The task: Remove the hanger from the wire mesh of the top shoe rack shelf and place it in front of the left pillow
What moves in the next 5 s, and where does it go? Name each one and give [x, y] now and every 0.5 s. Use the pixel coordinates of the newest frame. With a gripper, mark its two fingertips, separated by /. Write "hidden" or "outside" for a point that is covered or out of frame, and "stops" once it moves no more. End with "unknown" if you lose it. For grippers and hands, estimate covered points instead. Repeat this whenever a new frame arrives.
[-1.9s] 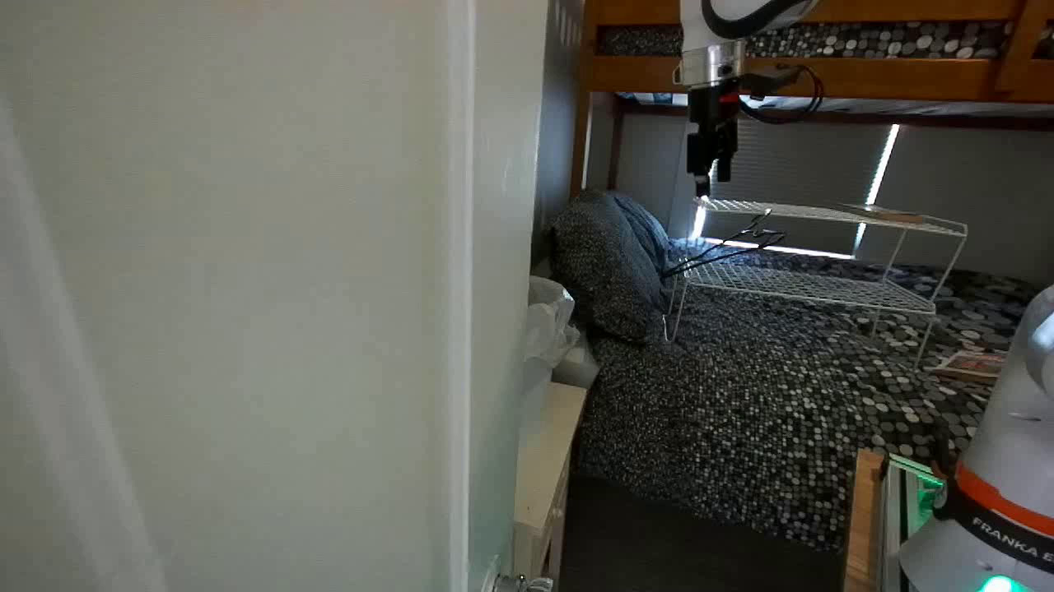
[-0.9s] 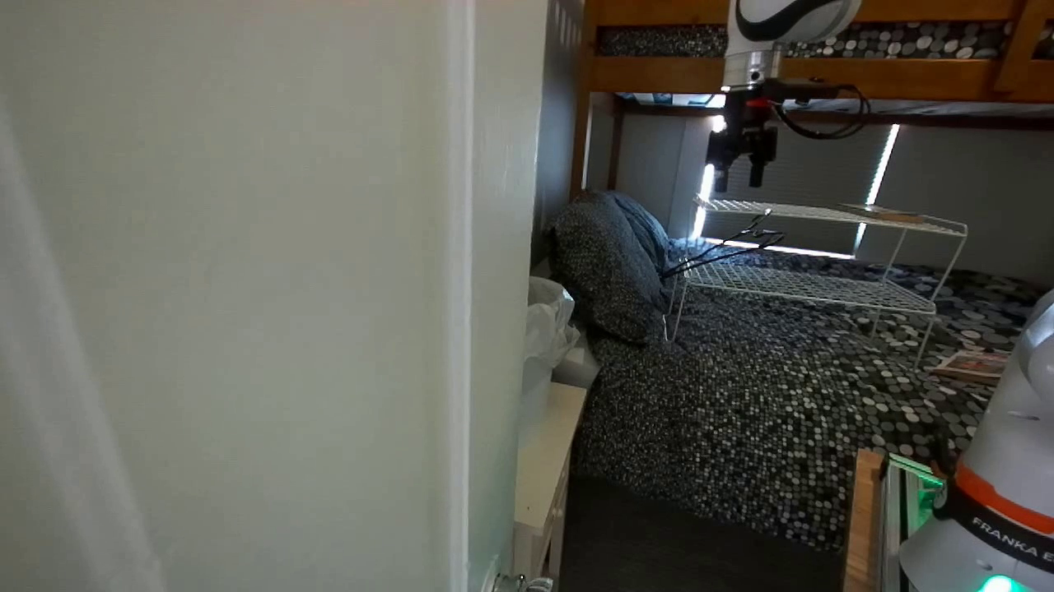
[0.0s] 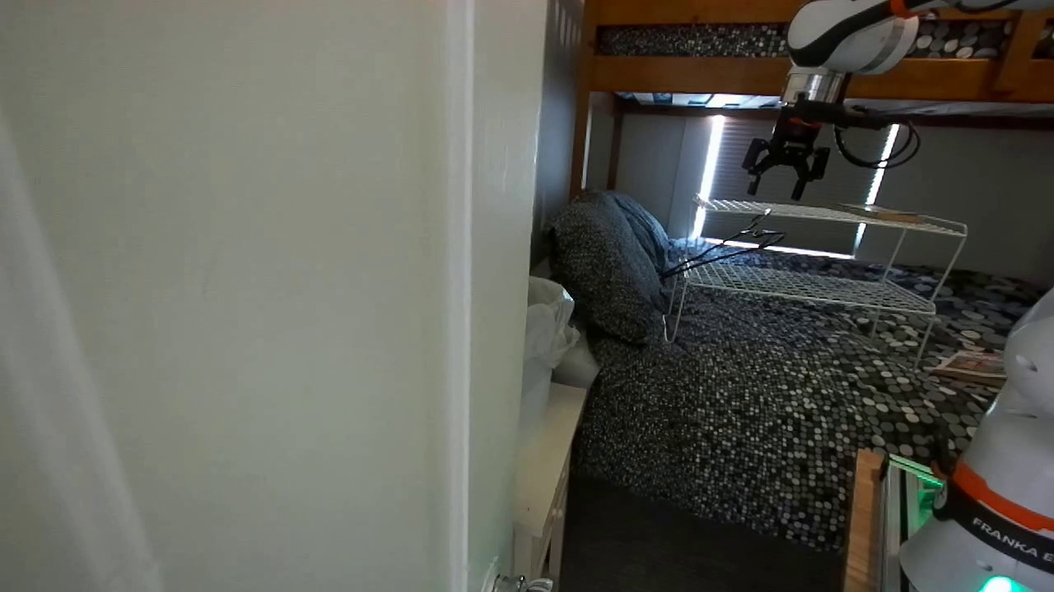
gripper: [795, 200]/[754, 196] [789, 209]/[748, 205] [775, 227]/[746, 224] [767, 234]/[746, 233] [759, 240]/[747, 239] [751, 237]/[747, 237] [750, 237]/[746, 237] [749, 240]/[746, 239] [752, 243]/[749, 242] [760, 244]/[757, 243] [760, 233]/[757, 233]

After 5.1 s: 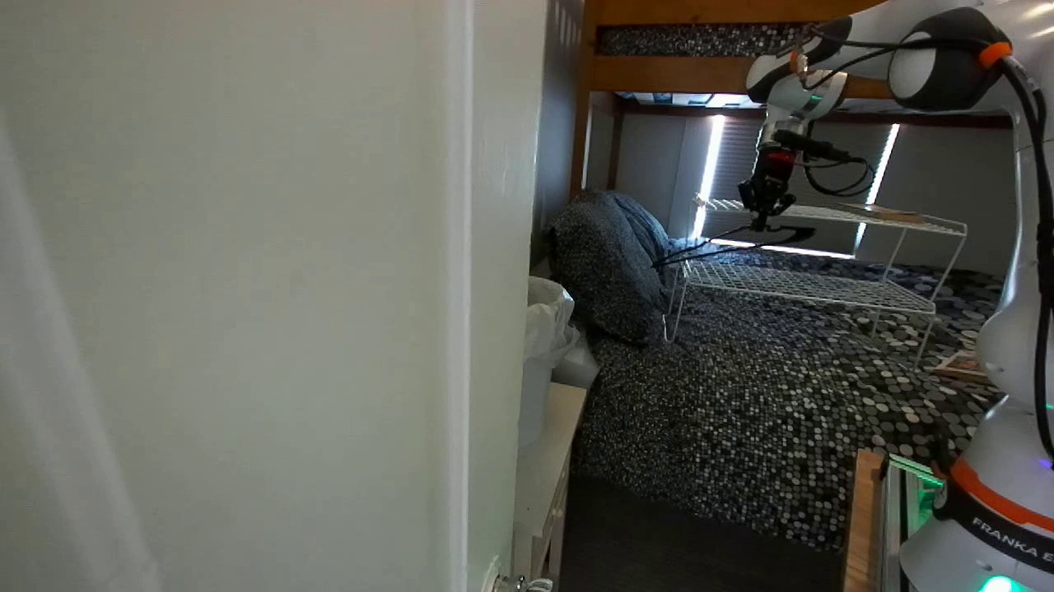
black clothes hanger: [741, 240] [750, 239] [757, 237] [763, 236] [768, 236] [760, 240] [753, 262] [751, 269] [733, 270] [707, 278] [686, 278]
gripper: [760, 233]/[757, 232] [771, 229]/[768, 228] [778, 218]/[774, 217] [783, 211]/[779, 211] [781, 214]/[778, 214] [772, 213]/[768, 214] [764, 230]/[760, 232] [759, 241]/[756, 243] [740, 241]/[737, 243] [714, 247]/[711, 250] [690, 251]/[687, 254]

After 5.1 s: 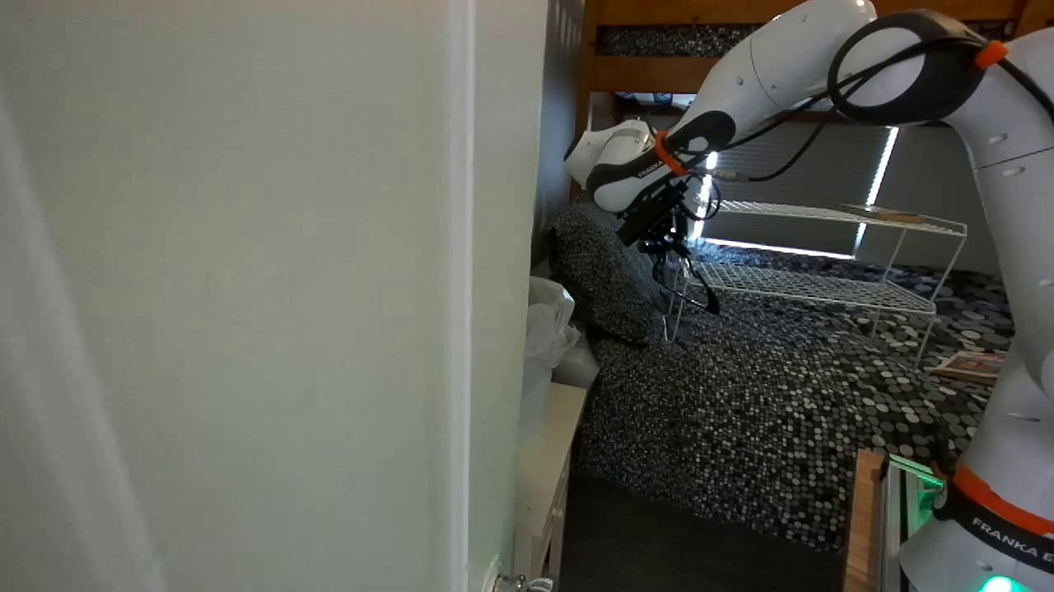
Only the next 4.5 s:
black clothes hanger: [683, 278] [678, 279] [670, 289] [669, 291] [662, 296] [655, 304] [654, 307] [665, 306] stops
gripper: [687, 251]/[684, 253] [684, 251]/[682, 253] [679, 260]/[677, 262] [678, 260]/[675, 261] [672, 269]/[670, 271] [666, 279]/[664, 281] [667, 281]/[661, 285] [655, 266]/[631, 278] [642, 237]/[610, 252] [644, 215]/[614, 227]

